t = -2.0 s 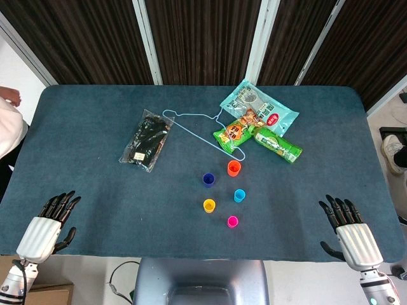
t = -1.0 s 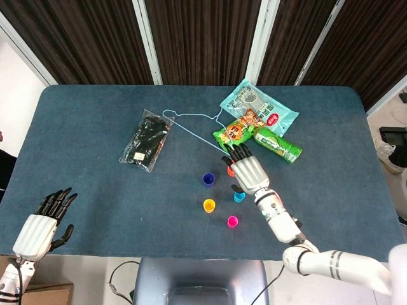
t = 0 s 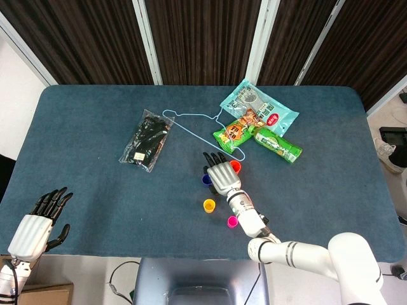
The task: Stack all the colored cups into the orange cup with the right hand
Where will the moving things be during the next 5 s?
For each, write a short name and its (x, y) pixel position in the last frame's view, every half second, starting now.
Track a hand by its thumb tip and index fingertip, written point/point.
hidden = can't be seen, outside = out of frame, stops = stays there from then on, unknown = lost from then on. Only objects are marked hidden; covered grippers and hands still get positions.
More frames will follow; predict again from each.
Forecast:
dark blue cup: (207, 180) (225, 160) (237, 161) (234, 167) stops
yellow cup: (209, 206) (209, 206) (209, 206) (209, 206) (209, 206) (210, 203) (212, 191) (233, 160) (235, 164) (234, 167) (234, 167)
right robot hand: (211, 186)/(205, 170) (226, 168)/(224, 151) (239, 168)/(235, 153) (235, 178)/(228, 159) (224, 206)/(208, 181) (215, 211)/(205, 193) (216, 197)/(210, 180) (235, 168)/(233, 151) (237, 172)/(232, 154) (238, 188)/(227, 161) (245, 203)/(233, 183)

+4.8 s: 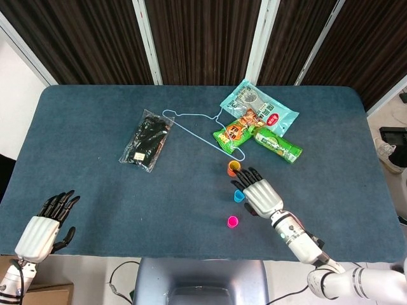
light blue cup: (239, 196) (239, 196) (236, 184) (238, 166) (236, 167) stops
pink cup: (233, 222) (233, 222) (233, 222) (233, 222) (233, 222) (233, 222) (233, 222) (233, 221) (239, 178) (242, 163) (235, 167)
right robot hand: (245, 204)/(231, 182) (244, 201)/(235, 186) (240, 190)/(235, 174) (241, 173)/(238, 157) (240, 178)/(233, 153) (240, 223)/(222, 196) (240, 230)/(226, 210) (236, 227)/(228, 211) (240, 185)/(238, 169) (243, 170)/(242, 154) (240, 173)/(239, 152)

